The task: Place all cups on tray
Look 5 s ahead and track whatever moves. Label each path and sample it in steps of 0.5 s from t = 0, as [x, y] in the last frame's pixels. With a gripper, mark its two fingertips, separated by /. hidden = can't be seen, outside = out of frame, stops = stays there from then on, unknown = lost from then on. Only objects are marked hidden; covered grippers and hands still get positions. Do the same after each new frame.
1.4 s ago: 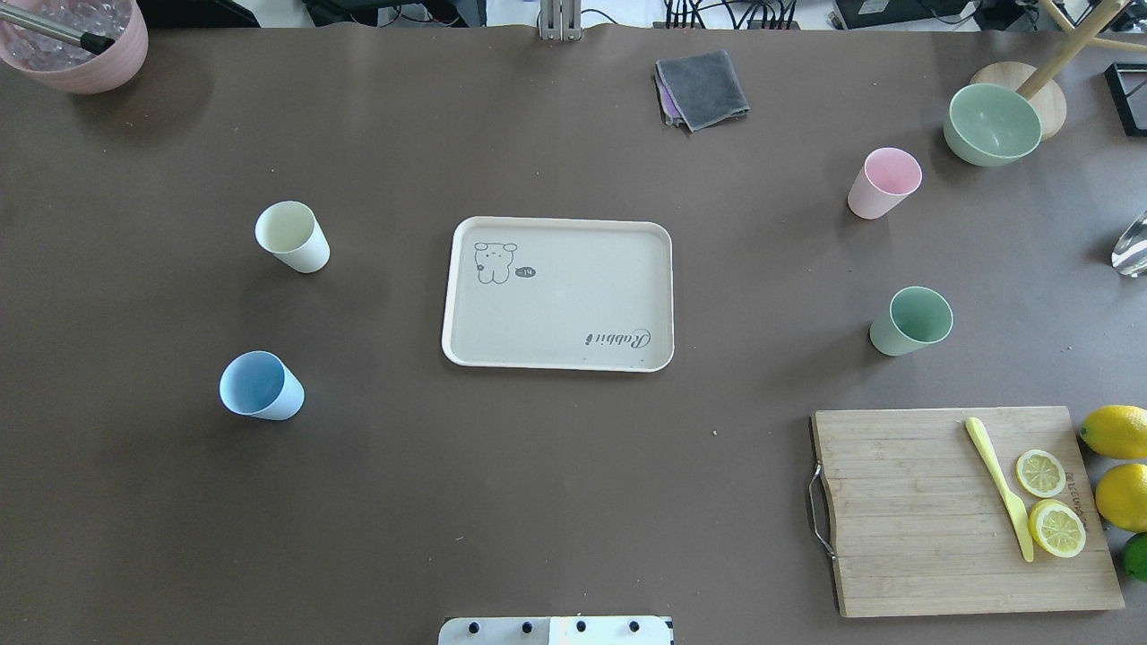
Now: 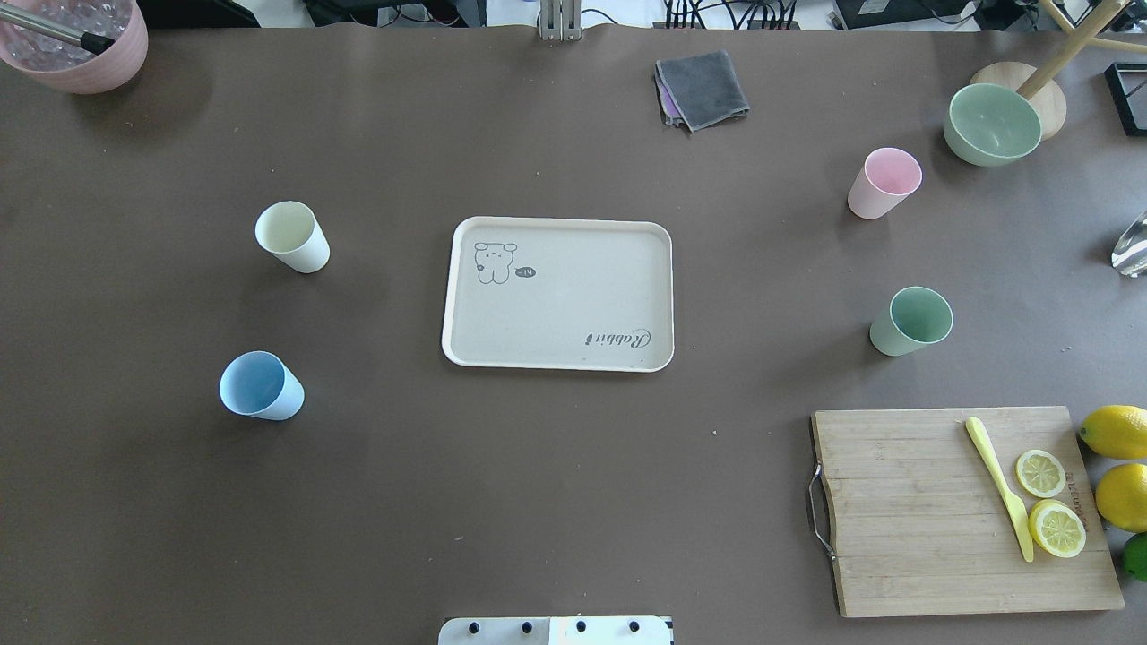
green cup: [910, 321] [910, 321] [910, 321] [910, 321] [910, 321] [910, 321] [910, 321] [885, 310] [835, 290] [711, 289] [635, 294]
robot's left gripper: outside outside outside outside outside outside outside outside outside [88, 298]/[156, 296] [168, 349]/[234, 350]
robot's right gripper: outside [1082, 311]/[1132, 295] [964, 304]/[1008, 288] [936, 300]/[968, 278] [891, 299]/[932, 278] [906, 293]/[954, 274] [914, 322]/[954, 305] [922, 320]/[924, 319] [843, 286]/[845, 286] [709, 285]/[711, 284] [656, 292]/[660, 292]

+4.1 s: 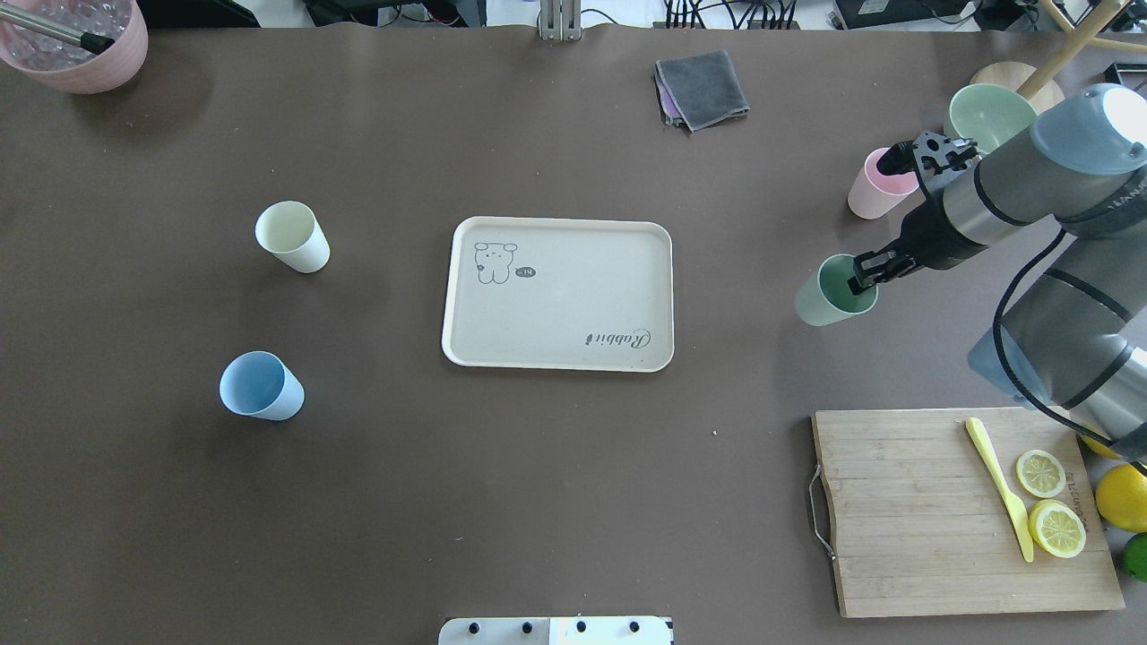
green cup: [835, 290] [676, 289] [629, 296] stops
blue cup: [262, 385] [262, 385] [262, 385] [262, 385] [336, 352] [404, 321] [465, 285] [500, 262] stops
pink cup: [884, 183] hidden [884, 183] hidden hidden [884, 183] [884, 183] [884, 183] [876, 181] [855, 175] [829, 171]
robot's left gripper: outside/[12, 244] [117, 312]/[184, 310] [174, 357]/[241, 358] [199, 383]/[254, 387] [276, 371]/[278, 371] [409, 307]/[411, 307] [467, 269]/[469, 269] [466, 256]/[486, 256] [416, 225]/[481, 224] [293, 190]/[358, 190] [226, 193]/[286, 202]
robot's right gripper: [812, 283]/[814, 282] [688, 286]/[690, 286] [652, 291]/[657, 290] [639, 263]/[684, 260] [742, 201]/[793, 204] [937, 145]/[985, 144] [956, 143]/[1005, 143] [917, 161]/[967, 159] [890, 176]/[936, 173] [887, 188]/[911, 187] [848, 174]/[851, 173]

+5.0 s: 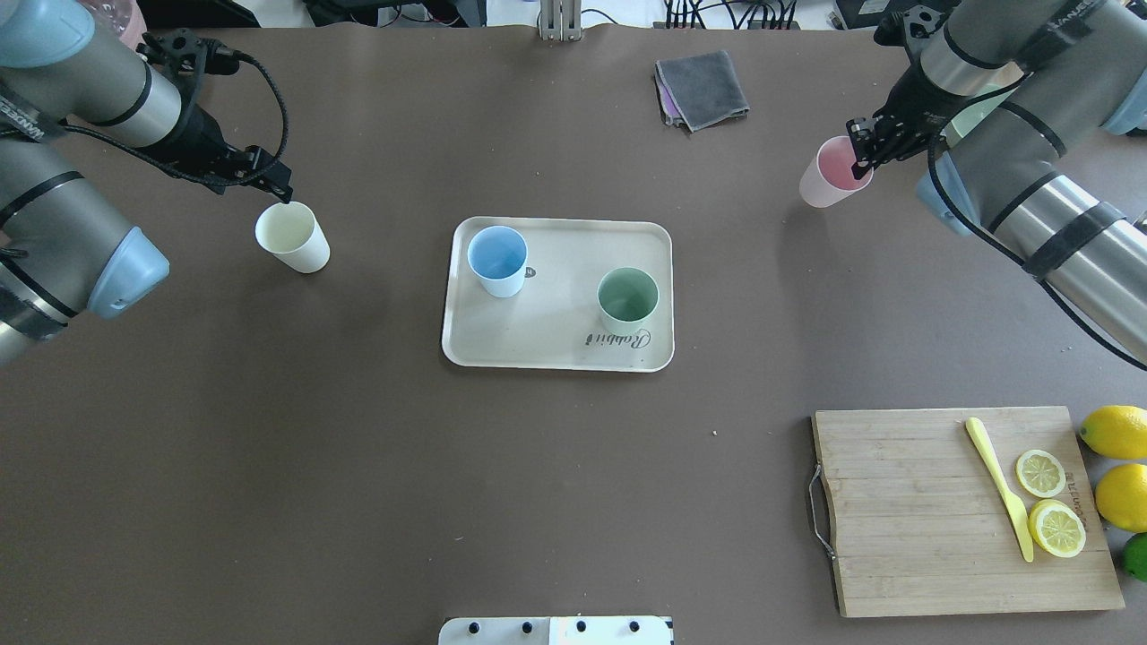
pink cup: [835, 170] [750, 183] [682, 202] [657, 231] [646, 240] stops
cream cup: [292, 237] [292, 237] [309, 228] [364, 208] [418, 244] [462, 304] [473, 319] stops
robot's left gripper: [226, 190]/[287, 199] [233, 223]/[287, 233] [267, 233]/[283, 236] [335, 199]/[336, 199] [399, 254]/[400, 254] [441, 312]/[442, 312] [422, 311]/[461, 312] [279, 244]/[348, 259] [67, 209]/[134, 236] outside outside
robot's right gripper: [856, 175]/[858, 174] [755, 177]/[757, 177] [702, 208]/[705, 209] [678, 234]/[681, 234] [660, 240]/[684, 240] [648, 225]/[708, 224] [676, 201]/[737, 204] [795, 173]/[854, 178] [1006, 188]/[1060, 184] [1133, 242]/outside outside

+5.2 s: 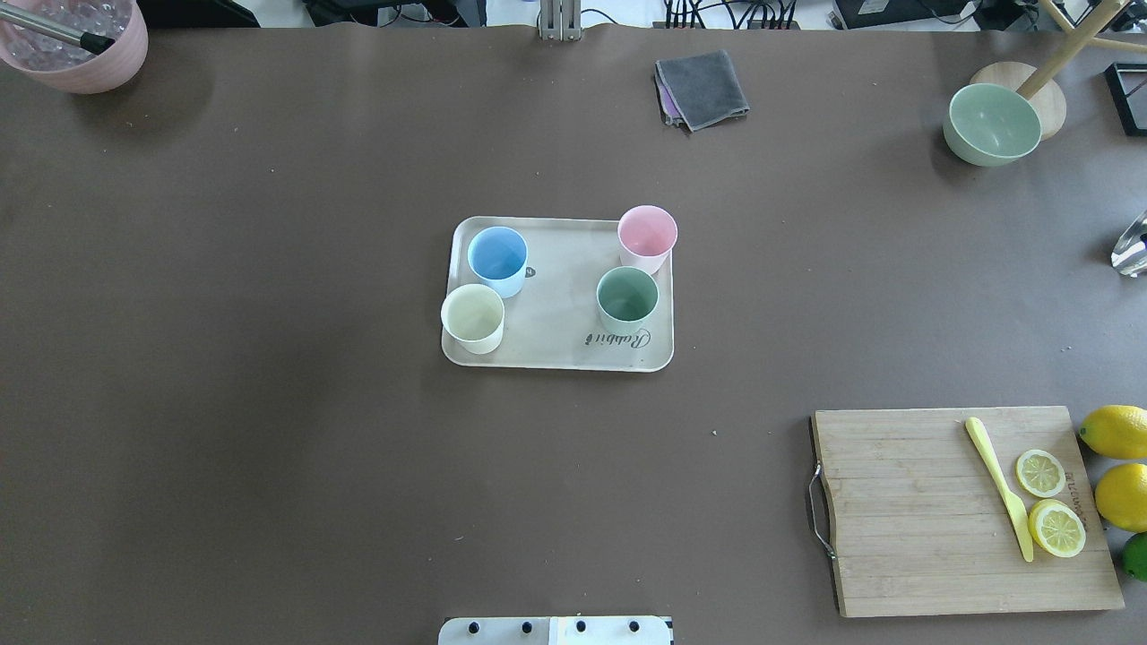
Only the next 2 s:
robot's right gripper: [1143, 243]/outside [1129, 228]/outside [1130, 217]/outside stops

